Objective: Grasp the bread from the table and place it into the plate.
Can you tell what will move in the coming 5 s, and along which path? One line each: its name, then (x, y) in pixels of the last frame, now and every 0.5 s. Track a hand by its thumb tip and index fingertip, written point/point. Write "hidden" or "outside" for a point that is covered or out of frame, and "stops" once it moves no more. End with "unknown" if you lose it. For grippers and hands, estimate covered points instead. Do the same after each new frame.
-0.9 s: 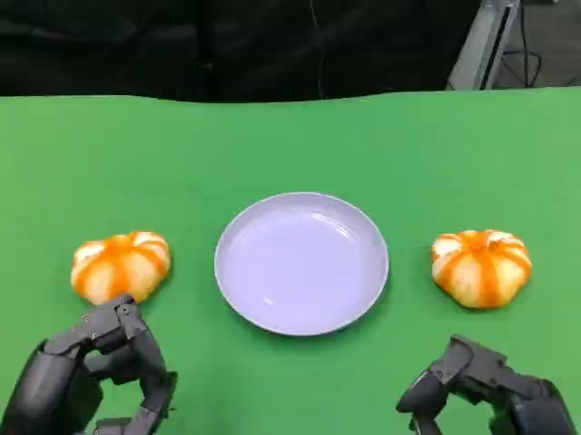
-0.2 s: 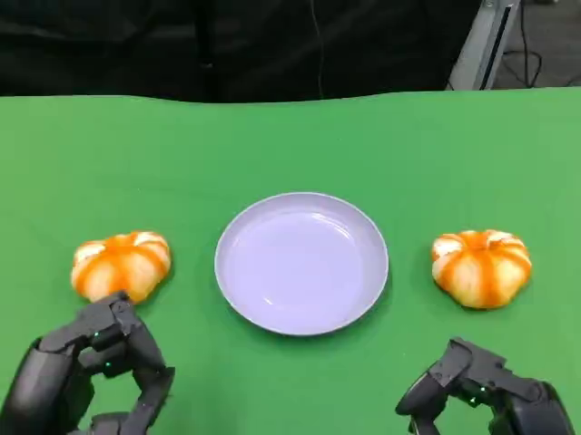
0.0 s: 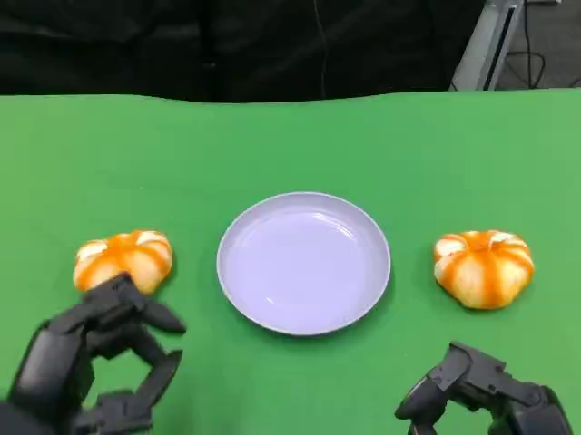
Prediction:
orange-striped bread bun: (121, 267) (121, 267) (121, 267) (123, 268) (139, 269) (139, 238) (188, 220) (238, 201) (268, 226) (293, 261) (309, 283)
left robot hand: (179, 353)/(183, 330) (162, 330)/(172, 228) (152, 306)/(155, 220) (143, 295)/(143, 237) (148, 290)/(158, 236) (160, 257)/(163, 208) (205, 243)/(214, 188) (251, 229)/(266, 169) (277, 250)/(296, 182) (298, 279)/(322, 204) (298, 293)/(323, 216)

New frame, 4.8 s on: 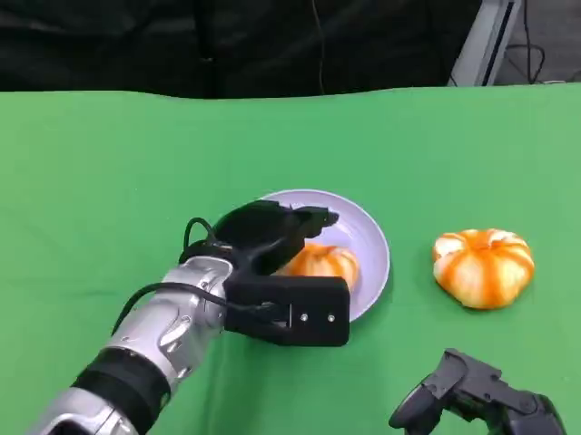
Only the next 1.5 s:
left robot hand: (310, 297)/(337, 217) (278, 286)/(303, 213) (246, 275)/(269, 209) (221, 266)/(242, 206)

